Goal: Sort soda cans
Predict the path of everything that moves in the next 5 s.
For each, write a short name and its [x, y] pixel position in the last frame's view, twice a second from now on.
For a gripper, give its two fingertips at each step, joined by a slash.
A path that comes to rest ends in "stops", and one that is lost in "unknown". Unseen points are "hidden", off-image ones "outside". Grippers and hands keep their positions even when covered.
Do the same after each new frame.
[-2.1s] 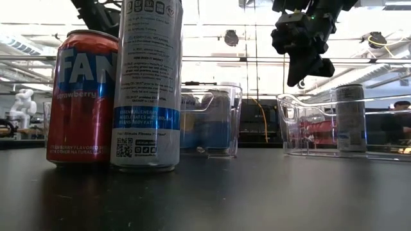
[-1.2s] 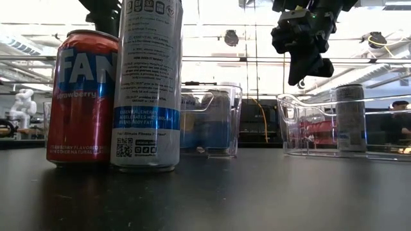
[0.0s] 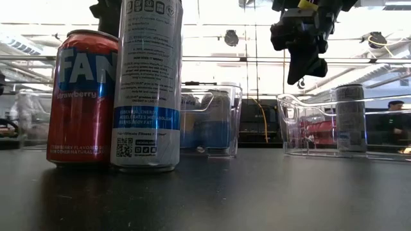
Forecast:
clear plastic bin: [76, 120] [62, 121] [61, 120] [65, 118] stops
robot's left gripper: [103, 108]/[105, 108] [94, 102]/[96, 101] [104, 100]/[105, 99] [106, 99]/[107, 98] [105, 96]/[111, 89] [131, 21]/[138, 7] [125, 5]/outside outside [111, 23]/[111, 15] [112, 42]/[110, 38] [113, 48]/[111, 44]
robot's right gripper: [287, 84]/[287, 84] [288, 84]/[288, 84] [286, 83]/[286, 83] [282, 81]/[282, 81] [281, 80]/[281, 80] [279, 78]/[279, 78] [277, 80]/[277, 80] [268, 77]/[279, 88] [250, 64]/[271, 86] [226, 47]/[243, 72] [211, 42]/[231, 55]

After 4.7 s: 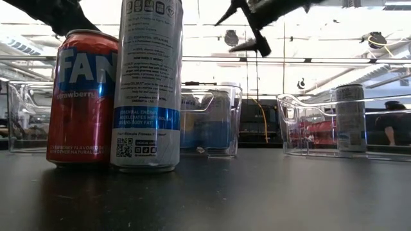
red Fanta can: hidden hidden hidden hidden hidden hidden [255, 27] [309, 48] [312, 106] [306, 117] [307, 117]
robot's left gripper: [112, 45]/[110, 41] [113, 48]/[111, 43] [111, 49]/[108, 44] [107, 53]/[103, 48] stops
robot's right gripper: [214, 26]/[227, 50] [211, 66]/[233, 73] [206, 104]/[228, 108] [203, 118]/[226, 121] [208, 121]/[226, 123] [223, 72]/[240, 76] [245, 20]/[264, 29] [302, 42]/[329, 46] [294, 104]/[323, 110] [283, 107]/[314, 116] [280, 99]/[311, 109]

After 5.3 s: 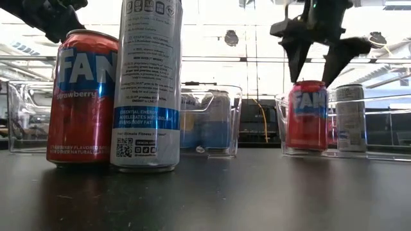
red Fanta can: [308, 117] [307, 117] [307, 117] [300, 118] [290, 119] [274, 120] [268, 120] stops
clear plastic bin: [358, 126] [358, 126] [358, 126] [353, 126] [346, 126] [329, 124] [322, 123] stops
robot's right gripper: [292, 84]/[322, 90] [331, 52]/[361, 55] outside outside outside outside [375, 51]/[375, 51] [364, 13]/[363, 14] [373, 35]/[352, 46] [388, 47]/[357, 60] outside/[377, 97]

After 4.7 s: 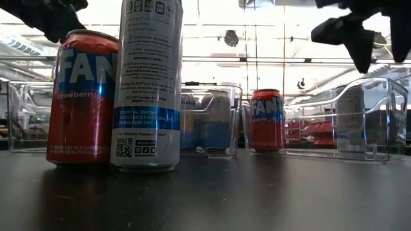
red Fanta can: [267, 121] [267, 121] [271, 121] [275, 122] [266, 123] [259, 123] stops
clear plastic bin: [320, 123] [320, 123] [322, 122] [324, 121] [306, 122] [295, 123] stops
robot's left gripper: [107, 53]/[104, 47] [107, 53]/[104, 47] [108, 53]/[105, 47] [108, 53]/[105, 47] [109, 53]/[106, 49] [109, 53]/[105, 49] [108, 54]/[105, 49] [108, 53]/[105, 49] [110, 51]/[107, 46] [115, 40]/[112, 34] [115, 40]/[112, 34]
robot's right gripper: [400, 65]/[366, 75] outside/[387, 106] [390, 105]/[390, 105] [342, 98]/[341, 98] [284, 109]/[284, 109] [269, 110]/[269, 110] [275, 108]/[274, 108] [277, 94]/[274, 97] [276, 25]/[278, 35] outside/[256, 4] [277, 37]/[288, 52]

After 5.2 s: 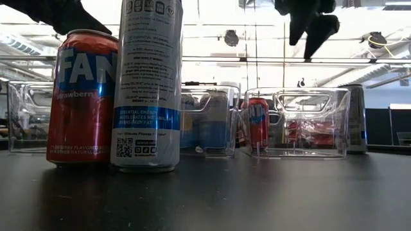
red soda can: hidden hidden hidden hidden hidden hidden hidden [336, 42] [299, 80] [289, 112] [286, 121]
robot's left gripper: [115, 40]/[112, 34] [115, 40]/[112, 34] [114, 46]/[114, 41] [114, 46]/[115, 43] [116, 41]/[118, 37] stops
robot's right gripper: [290, 46]/[304, 60] [331, 43]/[362, 52] outside outside outside outside outside [314, 32]/[337, 41] [290, 81]/[304, 83] [279, 111]/[291, 110] [275, 120]/[289, 119]

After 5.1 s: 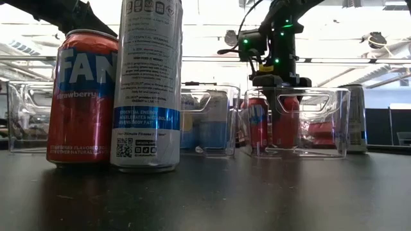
robot's left gripper: [116, 40]/[118, 36] [117, 40]/[118, 36] [116, 40]/[118, 36] [116, 40]/[118, 36] [117, 40]/[118, 36] [116, 40]/[118, 36] [118, 37]/[120, 31] [126, 16]/[129, 7] outside [143, 3]/outside [147, 54]/[155, 51]
robot's right gripper: [275, 121]/[290, 119] [279, 119]/[292, 117] [273, 107]/[287, 106] [270, 115]/[285, 114] [275, 111]/[290, 109] [268, 75]/[283, 78] [285, 41]/[297, 63] [264, 31]/[272, 50] [261, 36]/[271, 56] [261, 34]/[272, 57] [261, 31]/[271, 57]

